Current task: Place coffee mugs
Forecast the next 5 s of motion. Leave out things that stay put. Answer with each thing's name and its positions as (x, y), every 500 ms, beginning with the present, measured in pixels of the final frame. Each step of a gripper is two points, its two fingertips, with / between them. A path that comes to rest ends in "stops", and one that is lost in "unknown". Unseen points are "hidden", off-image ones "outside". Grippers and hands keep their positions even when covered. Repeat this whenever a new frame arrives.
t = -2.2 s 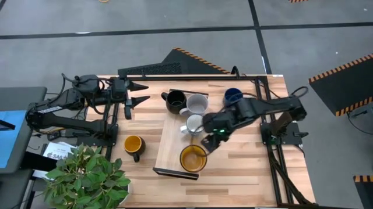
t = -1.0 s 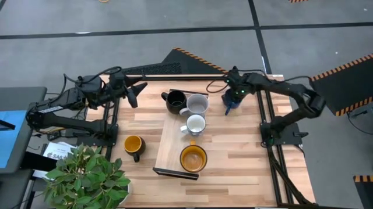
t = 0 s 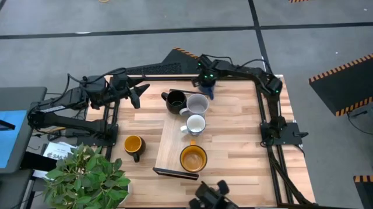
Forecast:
blue mug: (206, 87) (198, 85) (198, 85) (198, 85) (195, 85) (182, 87) (174, 88) stops
robot's left gripper: (145, 78)/(149, 84) (145, 78)/(149, 84) (148, 60)/(152, 63) (169, 51)/(169, 52) (165, 51)/(165, 51) (161, 55)/(161, 55) (163, 66)/(163, 66) (168, 82)/(168, 82) (171, 85)/(171, 85) (165, 88)/(165, 88) (162, 84)/(162, 84)
robot's right gripper: (200, 81)/(200, 81) (193, 81)/(193, 81) (215, 80)/(215, 80) (212, 83)/(213, 83) (205, 85)/(205, 85) (187, 92)/(187, 92) (207, 76)/(207, 76) (211, 72)/(212, 72) (209, 75)/(210, 75) stops

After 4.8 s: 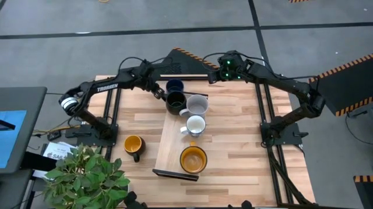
blue mug: (174, 88) (174, 88) (174, 88) (174, 88) (172, 88) (158, 90) (154, 90) stops
robot's left gripper: (160, 87)/(160, 87) (169, 74)/(169, 74) (175, 79)/(175, 79) (174, 85)/(174, 85) (167, 86)/(167, 86) (150, 88)/(150, 88) (144, 87)/(144, 87) (142, 86)/(142, 86) (144, 80)/(145, 80) (141, 81)/(146, 81) (143, 81)/(149, 82)

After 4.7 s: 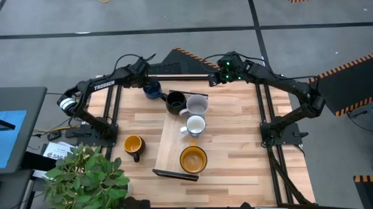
blue mug: (153, 90) (153, 90) (153, 90) (153, 90) (154, 91) (149, 88) (145, 85) (151, 104) (163, 129) (168, 132) (170, 131)
robot's left gripper: (142, 83)/(148, 83) (143, 81)/(148, 81) (140, 84)/(146, 84) (142, 89)/(148, 89) (144, 92)/(148, 90) (140, 84)/(141, 84) (135, 80)/(135, 80) (147, 97)/(147, 97) (168, 117)/(168, 117) (174, 120)/(174, 120) (176, 118)/(175, 120)

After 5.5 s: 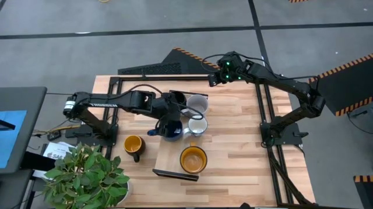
black mug with yellow interior: (135, 147) (135, 147) (135, 147) (135, 147) (130, 147) (131, 147) (143, 146) (156, 150) (162, 155) stops
robot's left gripper: (176, 115)/(176, 119) (161, 104)/(161, 114) (132, 120)/(132, 129) (136, 131)/(136, 139) (133, 134)/(133, 140) (131, 130)/(131, 131) (151, 133)/(151, 133) (166, 140)/(166, 140) (172, 145)/(172, 146) (175, 142)/(172, 145) (173, 139)/(167, 147)

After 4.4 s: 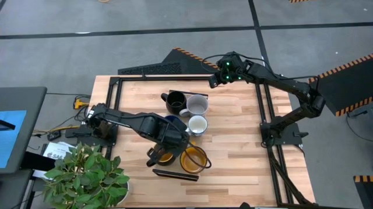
robot's left gripper: (175, 143)/(173, 145) (173, 140)/(167, 148) (168, 119)/(166, 129) (152, 96)/(153, 100) (150, 107)/(150, 107) (143, 110)/(143, 110) (143, 112)/(143, 112) (146, 121)/(146, 121) (146, 128)/(146, 128) stops
robot's right gripper: (209, 79)/(210, 79) (209, 79)/(210, 79) (209, 79)/(210, 79) (206, 85)/(206, 85) (205, 83)/(205, 82) (215, 84)/(215, 84) (217, 93)/(217, 93) (229, 107)/(229, 106) (243, 109)/(243, 109) (237, 114)/(237, 114) (236, 120)/(236, 120)

